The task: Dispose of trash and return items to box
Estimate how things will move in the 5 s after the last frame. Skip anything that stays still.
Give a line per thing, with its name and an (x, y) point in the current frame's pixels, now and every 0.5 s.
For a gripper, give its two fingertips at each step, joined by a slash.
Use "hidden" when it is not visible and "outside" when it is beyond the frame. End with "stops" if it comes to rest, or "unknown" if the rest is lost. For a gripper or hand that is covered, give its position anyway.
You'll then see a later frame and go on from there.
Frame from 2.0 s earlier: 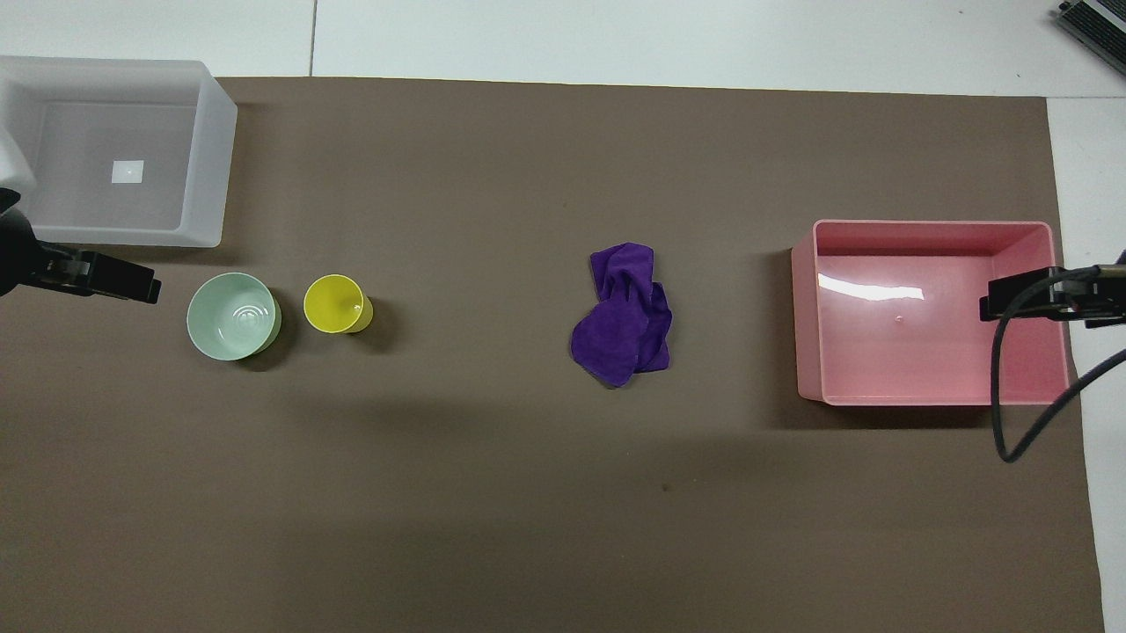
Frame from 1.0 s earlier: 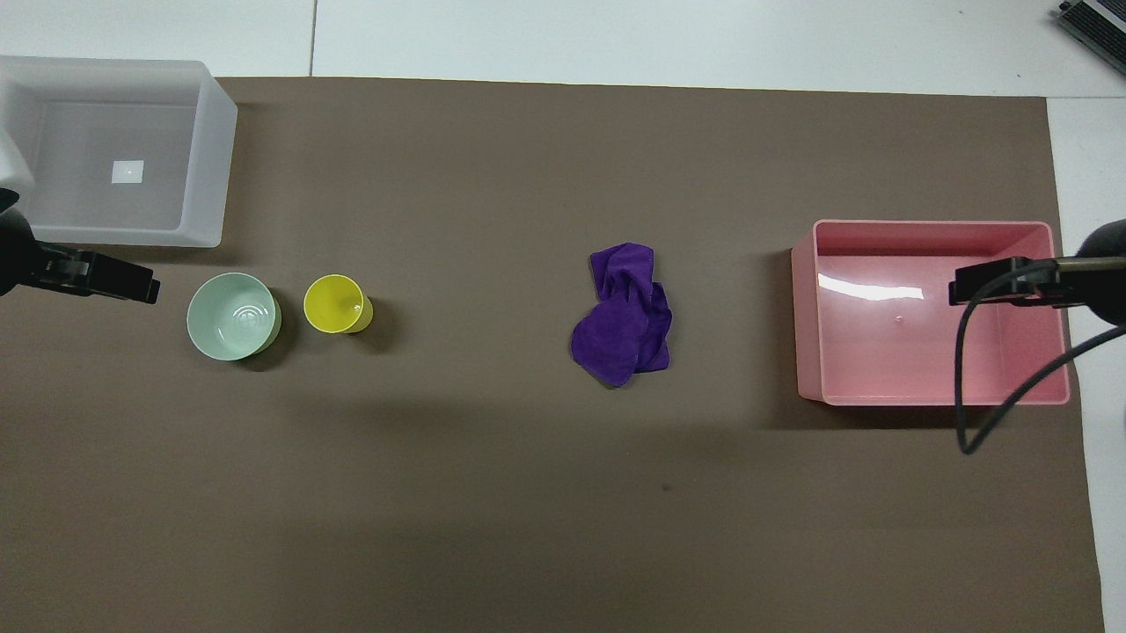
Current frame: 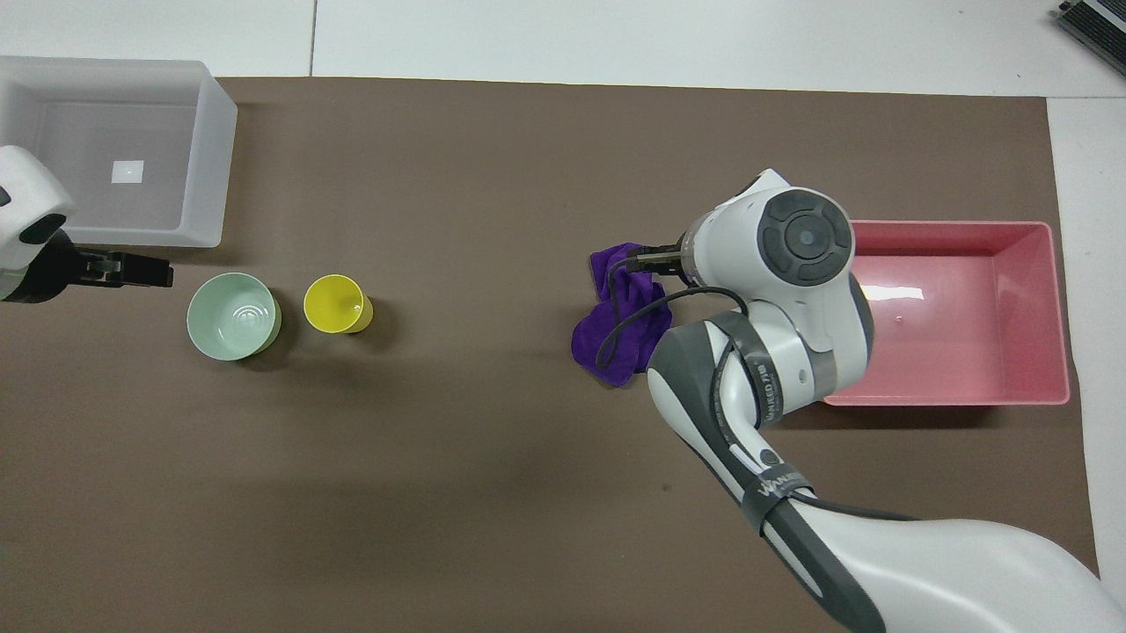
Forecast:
pale green bowl: (234, 316) (234, 316) (235, 316) (234, 306) (210, 249) (165, 178) (133, 132) (131, 137) (124, 152) stops
purple cloth: (623, 318) (623, 318) (626, 314) (655, 301) (766, 281) (870, 292) (896, 319) stops
robot's left gripper: (163, 274)/(82, 270) (200, 279)/(131, 280) (230, 306)/(166, 312) (218, 312)/(196, 314) (159, 251)/(157, 252) (96, 161)/(94, 161) (55, 113)/(54, 113) (80, 146)/(78, 146) (97, 133)/(45, 141) (126, 151)/(49, 157) (231, 226)/(155, 220)
robot's right gripper: (712, 262)/(647, 262) (658, 288)/(604, 290) (640, 292)/(632, 292) (664, 275)/(659, 275) (784, 251)/(778, 251) (953, 261)/(947, 261) (943, 295)/(938, 295) (925, 312)/(907, 312) (937, 294)/(870, 292) (932, 283)/(854, 275) (1050, 285)/(952, 274)

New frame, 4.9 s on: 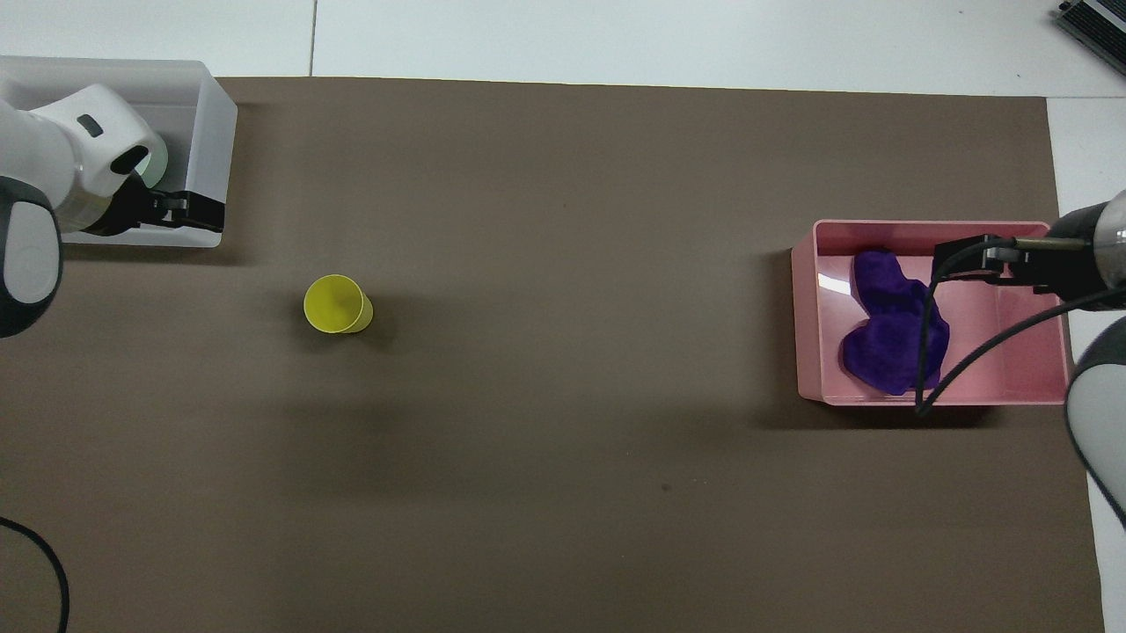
yellow cup: (338, 304) (338, 304) (338, 304) (334, 300) (253, 223) (148, 144) (100, 112) (111, 122) (119, 138) stops
robot's left gripper: (211, 219)/(134, 216) (294, 277)/(226, 268) (332, 302)/(268, 292) (319, 304)/(302, 302) (237, 224)/(235, 224) (103, 140)/(101, 141) (52, 105)/(50, 106) (77, 124)/(75, 124) (84, 141)/(78, 142) (100, 127)/(38, 135) (126, 144)/(48, 144)
robot's right gripper: (1034, 282)/(938, 270) (1118, 293)/(1011, 283) (1107, 296)/(1002, 289) (1104, 317)/(999, 309) (1101, 322)/(997, 314) stops

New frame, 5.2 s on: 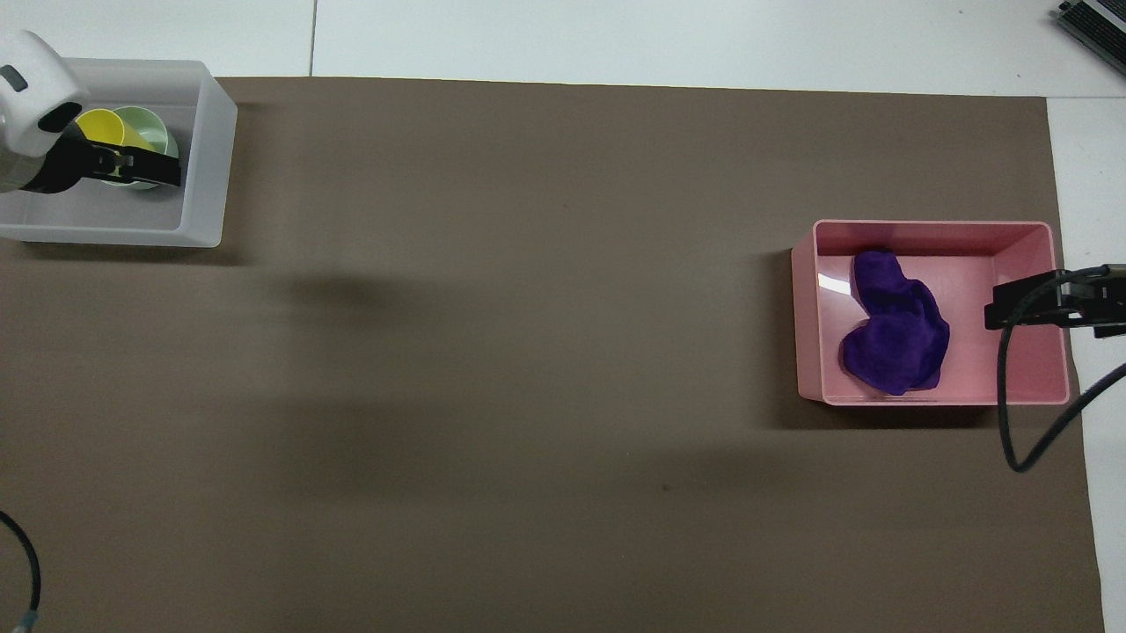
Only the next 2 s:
robot's left gripper: (170, 173)/(89, 165) (225, 281)/(138, 260) (217, 294)/(127, 275) (207, 304)/(116, 286) unknown

